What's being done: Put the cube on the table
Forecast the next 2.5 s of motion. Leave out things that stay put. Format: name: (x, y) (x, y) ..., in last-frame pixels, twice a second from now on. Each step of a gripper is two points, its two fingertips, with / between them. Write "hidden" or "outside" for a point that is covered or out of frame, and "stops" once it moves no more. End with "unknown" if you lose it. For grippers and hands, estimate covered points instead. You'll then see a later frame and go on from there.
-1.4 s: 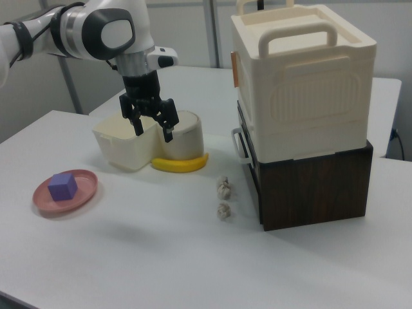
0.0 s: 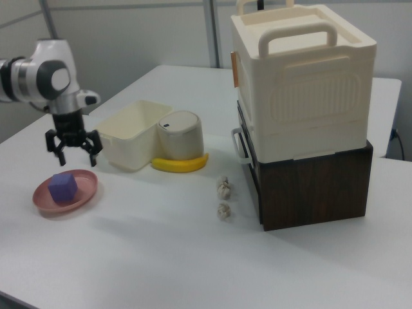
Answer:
purple cube: (62, 187) (63, 186) (63, 185) (83, 176) (117, 168) (151, 197)
gripper: (94, 166)/(66, 165) (77, 181)/(50, 182) (76, 188)/(52, 190) (79, 179)/(64, 180) (132, 175)/(118, 174) (162, 180)/(141, 177)

